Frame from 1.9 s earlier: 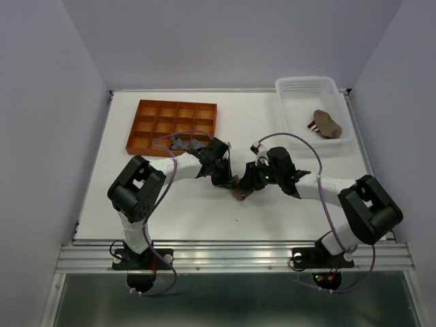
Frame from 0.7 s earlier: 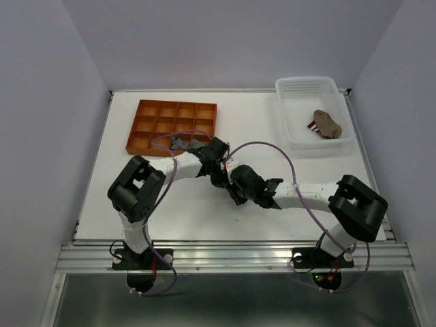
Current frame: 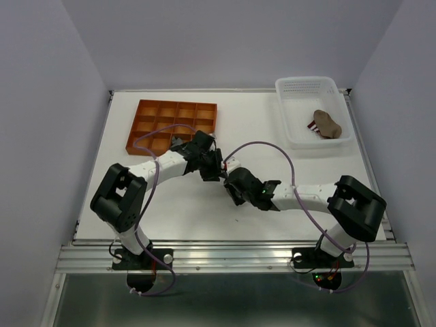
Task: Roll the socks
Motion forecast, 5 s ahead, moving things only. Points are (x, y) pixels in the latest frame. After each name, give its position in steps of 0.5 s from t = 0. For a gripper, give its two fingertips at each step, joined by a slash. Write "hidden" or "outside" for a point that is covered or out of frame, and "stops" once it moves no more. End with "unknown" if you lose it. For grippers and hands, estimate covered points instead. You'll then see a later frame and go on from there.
robot's left gripper: (220, 179)/(228, 177) (209, 179)/(217, 176) (209, 181)/(218, 178) (213, 189)/(224, 186) (218, 185)/(225, 183) (220, 184)/(227, 182) (219, 184)/(227, 183) (217, 183)/(228, 181) (218, 183)/(229, 180) (220, 182)/(229, 180) (224, 180)/(225, 179)
robot's right gripper: (232, 193)/(232, 193) (225, 192)/(225, 192) (227, 191)/(227, 191) (229, 189)/(229, 189) (230, 188)/(232, 188) (231, 181)/(236, 180) (227, 190)/(232, 187) stops

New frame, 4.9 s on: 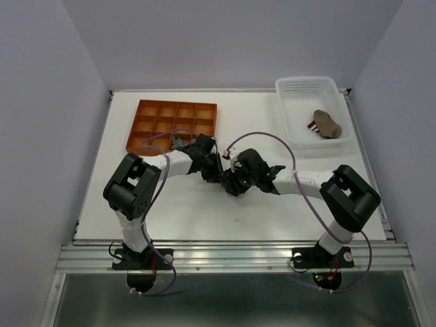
rolled brown sock: (229, 183) (227, 179) (224, 160) (204, 126) (181, 112) (192, 111) (208, 115) (209, 121) (207, 124) (205, 126) (204, 127)
robot's left gripper: (222, 181)/(226, 180) (222, 177)/(224, 177) (218, 157)/(220, 157) (199, 122)/(201, 121) (174, 108)/(176, 108) (184, 108)/(186, 108) (204, 111)/(205, 111) (203, 119)/(205, 119) (200, 124)/(202, 123) (199, 127)/(201, 126) (198, 129)/(200, 128)
robot's right gripper: (226, 191)/(232, 186) (235, 164)/(244, 160) (251, 156)/(273, 156) (259, 152)/(282, 153) (259, 154)/(281, 155) stops

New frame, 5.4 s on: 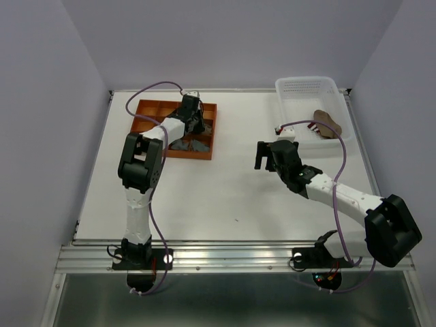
robot's left gripper: (196, 129)/(202, 128) (197, 129)/(204, 128) (195, 125)/(207, 123) (199, 118)/(207, 117) (200, 118)/(200, 118) (198, 126)/(198, 126) (198, 126)/(198, 126) (199, 129)/(199, 129) (201, 125)/(201, 125) (172, 99)/(194, 93) (163, 121)/(185, 114)
robot's right gripper: (258, 156)/(280, 156) (258, 156)/(280, 156) (257, 156)/(279, 156) (256, 157)/(278, 156) (256, 157)/(278, 156) (256, 157)/(278, 157) (256, 158)/(278, 157) (256, 158)/(278, 157) (256, 158)/(278, 157) (264, 150)/(287, 151) (299, 104)/(321, 112)

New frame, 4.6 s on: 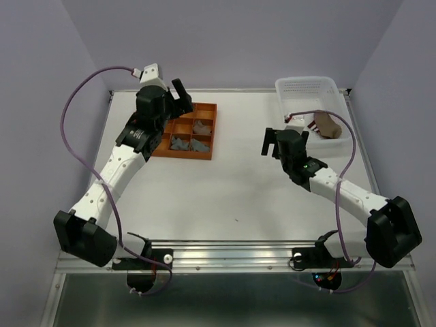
brown sock with striped cuff: (325, 125) hidden (325, 125) (325, 124) (319, 115) (279, 99) (280, 147) (254, 174) (243, 185) stops
robot's left gripper: (167, 104)/(190, 97) (162, 120)/(184, 112) (159, 120)/(181, 113) (162, 121)/(183, 114) (165, 124)/(185, 117) (169, 136)/(189, 129) (175, 153)/(193, 146) (178, 164)/(196, 156) (193, 192)/(210, 184) (208, 198)/(223, 193) (224, 189)/(231, 187)
robot's right gripper: (268, 141)/(291, 144) (304, 105)/(325, 113) (309, 115)/(328, 120) (321, 118)/(321, 118) (322, 103)/(322, 103) (279, 87)/(279, 87) (271, 139)/(271, 139) (233, 177)/(246, 172) (222, 175)/(233, 170) (229, 169)/(229, 169) (239, 163)/(239, 163)

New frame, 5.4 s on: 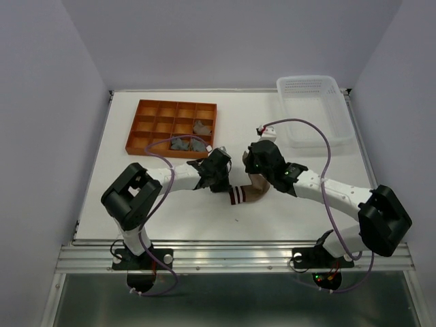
brown sock with striped cuff: (251, 183) (255, 186) (255, 188) (254, 188) (251, 183) (249, 177) stops
robot's left gripper: (230, 190)/(230, 190) (225, 189)/(225, 189) (224, 192)/(224, 192) (215, 192)/(227, 190) (207, 190)/(227, 187) (185, 183)/(204, 176) (176, 181)/(195, 172) (176, 182)/(195, 173) (187, 186)/(205, 179) (202, 191)/(219, 186) (217, 189)/(226, 186)
robot's right gripper: (246, 159)/(246, 159) (267, 149)/(268, 149) (261, 142)/(262, 143) (252, 168)/(273, 168) (241, 170)/(261, 169) (232, 168)/(250, 159) (226, 204)/(234, 196) (229, 202)/(232, 198) (226, 201)/(226, 201) (227, 203)/(227, 203) (228, 198)/(228, 198)

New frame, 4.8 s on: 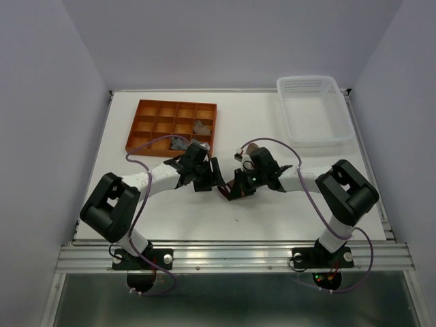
robot's left gripper: (212, 188)/(225, 185) (225, 186)/(225, 186) (226, 185)/(226, 185) (218, 190)/(218, 190) (216, 192)/(216, 192) (216, 192)/(217, 192) (202, 189)/(214, 184) (210, 187)/(222, 183) (213, 187)/(222, 184) (214, 187)/(221, 185) (216, 191)/(222, 189)
robot's right gripper: (227, 198)/(227, 198) (228, 200)/(228, 200) (230, 197)/(233, 196) (223, 205)/(229, 198) (220, 206)/(227, 198) (223, 200)/(223, 200) (227, 196)/(227, 196) stops

